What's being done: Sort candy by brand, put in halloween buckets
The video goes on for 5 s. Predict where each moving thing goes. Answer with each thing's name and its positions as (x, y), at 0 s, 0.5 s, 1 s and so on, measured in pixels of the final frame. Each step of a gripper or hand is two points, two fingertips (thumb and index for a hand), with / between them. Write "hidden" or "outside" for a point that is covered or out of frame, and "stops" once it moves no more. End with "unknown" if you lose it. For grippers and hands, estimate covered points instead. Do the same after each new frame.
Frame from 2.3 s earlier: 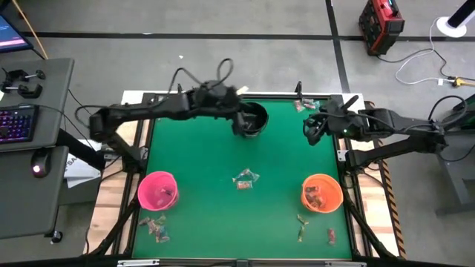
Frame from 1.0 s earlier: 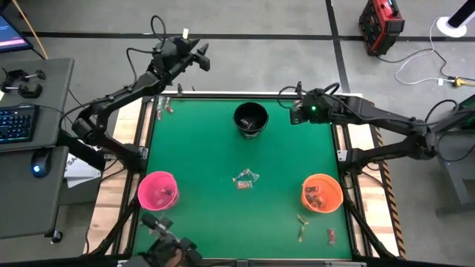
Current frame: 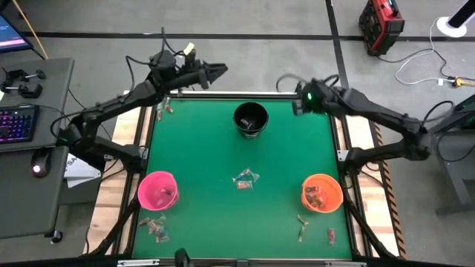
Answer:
clear-wrapped red candy: hidden hidden hidden (309, 106) (309, 108) (310, 110) hidden hidden hidden hidden (254, 125)
hand on the right: outside outside outside (316, 251)/(334, 244) (320, 257)/(336, 248) (323, 260)/(338, 251) outside outside outside outside outside
robot's left gripper: (225, 64)/(227, 67) (209, 49)/(211, 52) (206, 46)/(208, 49) (205, 46)/(208, 49) (206, 48)/(209, 50) (206, 48)/(209, 50) (208, 51)/(210, 53) (208, 52)/(210, 54) (209, 54)/(211, 55) (173, 85)/(181, 87) (170, 97)/(178, 99)
robot's right gripper: (304, 102)/(311, 101) (306, 99)/(312, 101) (307, 97)/(312, 99) (306, 101)/(311, 103) (304, 107)/(309, 108) (307, 103)/(307, 103) (278, 87)/(278, 87) (245, 104)/(246, 104) (244, 100)/(250, 96) (256, 74)/(263, 69) (259, 82)/(266, 76)

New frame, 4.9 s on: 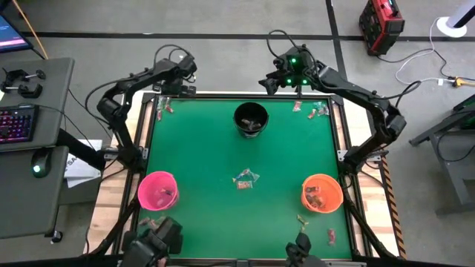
clear-wrapped red candy: (167, 102) (167, 102) (167, 102) hidden hidden hidden hidden hidden (252, 122) stops
robot's left gripper: (171, 95)/(179, 96) (165, 98)/(172, 97) (166, 101)/(174, 101) (174, 97)/(174, 97) (214, 97)/(214, 97) (251, 109)/(252, 110) (242, 115)/(248, 121) (200, 173)/(203, 183) (147, 210)/(148, 222) (144, 235)/(149, 245) (157, 232)/(162, 242)
robot's right gripper: (259, 82)/(266, 77) (259, 82)/(266, 77) (259, 82)/(266, 77) (259, 82)/(266, 77) (267, 69)/(275, 64) (272, 64)/(280, 59) (270, 66)/(277, 62) (258, 83)/(263, 79) (251, 103)/(256, 97) (254, 107)/(259, 100) (254, 108)/(259, 101)

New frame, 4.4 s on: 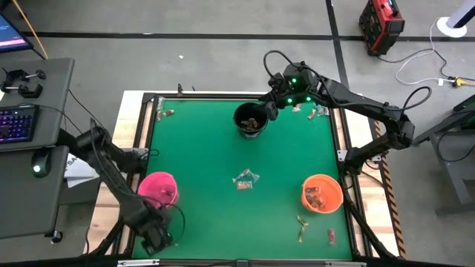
clear-wrapped brown candy: hidden hidden hidden hidden hidden hidden hidden hidden hidden (272, 166) (292, 180)
robot's left gripper: (142, 232)/(147, 243) (157, 234)/(162, 244) (155, 221)/(161, 231) (164, 205)/(169, 215) (154, 240)/(161, 248) (159, 233)/(166, 241) (167, 238)/(167, 238) (203, 210)/(203, 210) (241, 170)/(241, 170) (277, 170)/(277, 170) (311, 184)/(311, 184)
robot's right gripper: (254, 107)/(259, 100) (254, 108)/(259, 100) (254, 108)/(259, 101) (254, 108)/(259, 101) (254, 108)/(259, 100) (254, 108)/(259, 100) (255, 109)/(259, 101) (279, 124)/(278, 115) (293, 137)/(293, 125) (286, 125)/(287, 113) (282, 94)/(287, 85)

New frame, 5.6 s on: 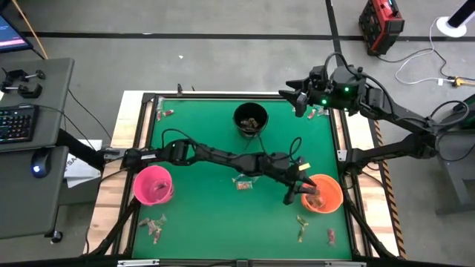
clear-wrapped brown candy: (251, 175) (251, 175) (251, 175) (251, 175) (251, 175) hidden (270, 173) (312, 194) (312, 193) hidden hidden
robot's left gripper: (316, 186)/(315, 193) (284, 165)/(282, 175) (231, 185)/(227, 195) (221, 161)/(221, 172) (220, 136)/(224, 147) (220, 135)/(223, 146) (220, 132)/(223, 143) (219, 127)/(223, 138) stops
robot's right gripper: (280, 92)/(286, 84) (280, 93)/(286, 85) (281, 99)/(287, 91) (260, 152)/(266, 144) (250, 176)/(255, 167) (251, 176)/(253, 172) (274, 163)/(274, 163) (324, 191)/(324, 191) (326, 199)/(330, 194) (312, 208)/(316, 199) (297, 240)/(302, 233)

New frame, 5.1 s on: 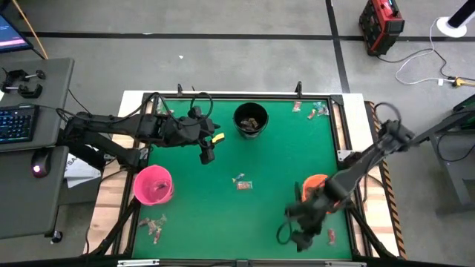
yellow-green wrapped candy: hidden hidden hidden hidden hidden hidden (206, 172) (190, 175) (163, 179) (165, 178) (163, 183)
robot's left gripper: (221, 128)/(224, 139) (221, 128)/(223, 139) (221, 127)/(224, 139) (221, 127)/(224, 139) (216, 114)/(220, 126) (213, 118)/(215, 130) (201, 117)/(204, 129) (201, 118)/(202, 129) (202, 115)/(204, 125) stops
robot's right gripper: (299, 251)/(305, 244) (300, 257)/(311, 253) (299, 235)/(310, 234) (297, 234)/(307, 234) (293, 236)/(294, 235) (263, 194)/(264, 194) (227, 172)/(227, 172) (181, 179)/(181, 179) (165, 179)/(165, 178) (165, 184)/(166, 175) (166, 189)/(166, 176)

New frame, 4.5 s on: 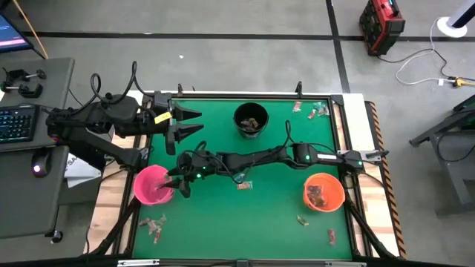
robot's left gripper: (202, 115)/(204, 125) (201, 114)/(203, 125) (199, 112)/(201, 123) (187, 110)/(187, 120) (200, 133)/(201, 142) (201, 135)/(203, 144) (199, 136)/(202, 146) (199, 134)/(202, 144) (202, 131)/(205, 141) (209, 149)/(210, 159) (194, 168)/(194, 178)
robot's right gripper: (165, 184)/(166, 175) (166, 189)/(166, 176) (169, 185)/(169, 171) (201, 147)/(201, 135) (255, 185)/(252, 176) (250, 192)/(250, 181) (248, 193)/(248, 181) (251, 185)/(251, 185) (301, 179)/(301, 179) (332, 191)/(332, 191) (331, 195)/(334, 190)

